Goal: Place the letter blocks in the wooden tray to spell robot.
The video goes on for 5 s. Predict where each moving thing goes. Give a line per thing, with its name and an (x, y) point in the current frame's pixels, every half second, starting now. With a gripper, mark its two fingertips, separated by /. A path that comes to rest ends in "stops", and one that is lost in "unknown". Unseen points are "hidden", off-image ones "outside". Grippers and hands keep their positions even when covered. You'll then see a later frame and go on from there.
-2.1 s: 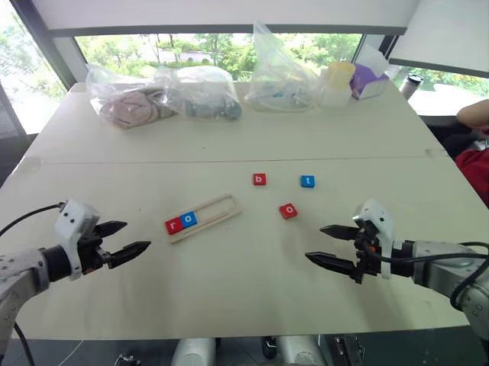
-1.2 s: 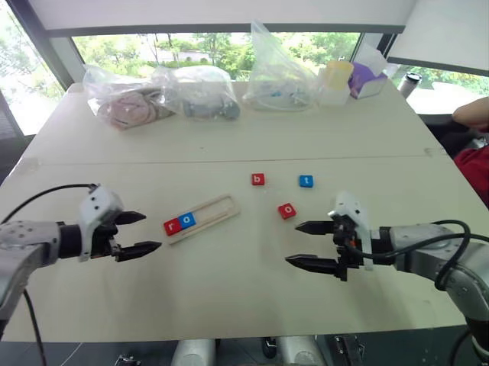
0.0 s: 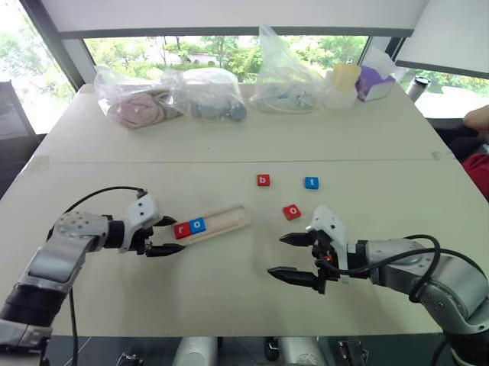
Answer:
wooden tray: (212, 226) (230, 226) (225, 227) (219, 229) stops
red letter r block: (182, 230) (201, 222) (196, 224) (190, 226) stops
blue letter o block: (197, 226) (217, 223) (212, 224) (206, 226) stops
red letter b block: (263, 180) (264, 180) (259, 180) (252, 179) (247, 179) (289, 170) (319, 220) (323, 222) (322, 222) (307, 218) (233, 204)
red letter o block: (291, 212) (293, 212) (288, 212) (282, 211) stops
blue letter t block: (311, 183) (313, 183) (307, 181) (300, 180) (294, 179) hidden (293, 178) stops
left gripper: (177, 221)/(185, 247) (199, 211)/(199, 239) (180, 198)/(183, 229) (154, 181)/(167, 208) (164, 178)/(184, 204) (194, 179)/(210, 207) (215, 182)/(226, 210) (215, 193)/(224, 222) (224, 211)/(230, 247) (217, 216)/(223, 253) (170, 208)/(180, 241)
right gripper: (279, 239)/(267, 270) (280, 233)/(265, 261) (278, 203)/(258, 224) (269, 171)/(246, 183) (254, 177)/(237, 180) (296, 169)/(281, 172) (326, 219)/(311, 223) (336, 209)/(311, 217) (331, 209)/(322, 237) (309, 211)/(306, 226) (235, 197)/(232, 212)

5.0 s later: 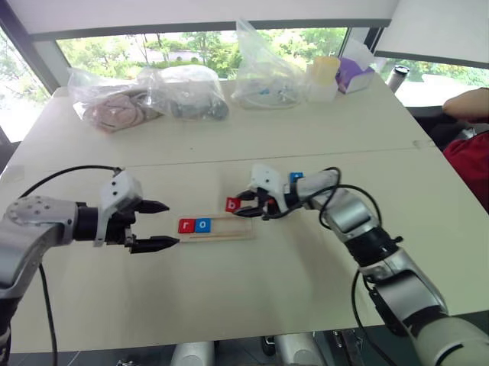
red letter b block: (233, 204) (218, 217) (216, 225) (215, 224) (217, 222) (217, 230) stops
red letter o block: (278, 209) (277, 209) (276, 209) (276, 209) (276, 209) (276, 209) (279, 209) (290, 210) (305, 211) (320, 212) (322, 213)
left gripper: (170, 208)/(180, 241) (161, 219)/(174, 249) (161, 216)/(176, 245) (165, 213)/(180, 243) (167, 213)/(182, 242) (169, 214)/(184, 244) (175, 207)/(191, 236) (195, 196)/(210, 226) (208, 194)/(222, 224) (220, 192)/(234, 222) (214, 205)/(222, 240)
right gripper: (235, 197)/(232, 212) (221, 209)/(218, 225) (219, 217)/(216, 233) (219, 216)/(216, 233) (219, 213)/(217, 230) (215, 199)/(212, 230) (261, 169)/(246, 195) (290, 186)/(271, 204) (309, 199)/(291, 210) (328, 213)/(311, 217) (336, 185)/(315, 208)

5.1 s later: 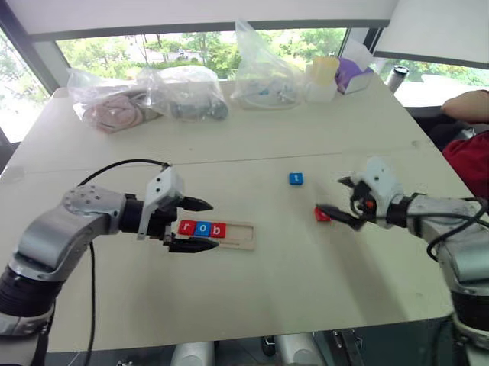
red letter o block: (322, 213) (317, 211) (313, 210) (265, 219) (232, 228) (230, 229) (232, 224) (234, 225) (229, 230) (228, 233) (228, 237)
left gripper: (213, 208)/(219, 244) (210, 208)/(213, 246) (208, 203)/(212, 239) (190, 207)/(197, 243) (181, 213)/(190, 247) (186, 214)/(196, 247) (188, 213)/(199, 246) (189, 213)/(199, 246) (188, 212)/(199, 245) (188, 209)/(199, 242) (188, 206)/(199, 238)
right gripper: (338, 180)/(316, 206) (324, 198)/(316, 222) (316, 203)/(313, 218) (268, 211)/(265, 228) (236, 220)/(233, 237) (234, 221)/(232, 238) (235, 216)/(232, 233) (238, 217)/(235, 233) (233, 222)/(229, 239) (235, 210)/(228, 231) (240, 193)/(230, 220)

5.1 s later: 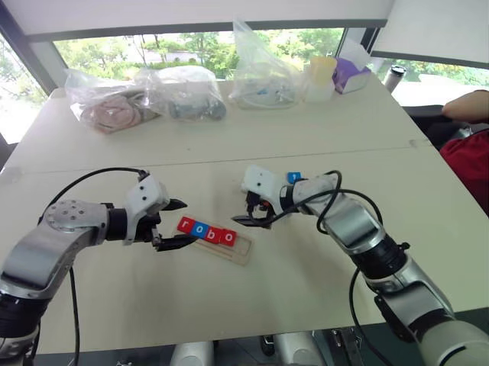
blue letter t block: (294, 178) (294, 178) (295, 178) (295, 178) (295, 179) (292, 180) (309, 182) (322, 205) (326, 213) (327, 213) (317, 211)
left gripper: (188, 205)/(199, 237) (187, 206)/(199, 237) (198, 193)/(211, 223) (206, 172)/(222, 202) (203, 165)/(220, 194) (204, 170)/(221, 198) (206, 172)/(224, 200) (214, 170)/(230, 199) (214, 190)/(223, 223) (208, 200)/(215, 236) (199, 205)/(205, 241)
right gripper: (241, 190)/(231, 218) (240, 202)/(231, 231) (263, 179)/(248, 204) (292, 160)/(269, 177) (301, 172)/(276, 179) (300, 178)/(280, 181) (316, 183)/(299, 189) (332, 203)/(309, 204) (333, 188)/(308, 206) (328, 195)/(316, 219) (318, 202)/(313, 221)

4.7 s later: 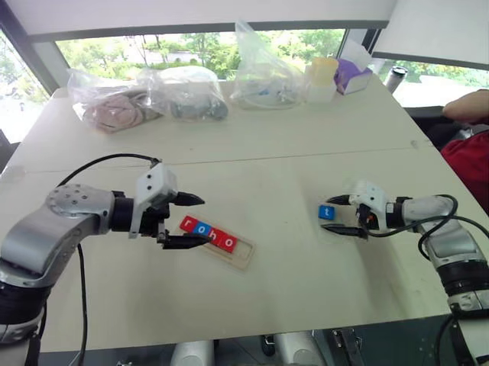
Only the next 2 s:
blue letter t block: (326, 213) (303, 215) (256, 234) (248, 240) (240, 247)
left gripper: (205, 202)/(212, 239) (195, 208)/(201, 244) (186, 216)/(192, 252) (190, 216)/(196, 252) (194, 216)/(200, 251)
right gripper: (325, 201)/(320, 226) (304, 207)/(299, 223) (258, 225)/(251, 242) (251, 232)/(243, 249) (244, 239)/(235, 255)

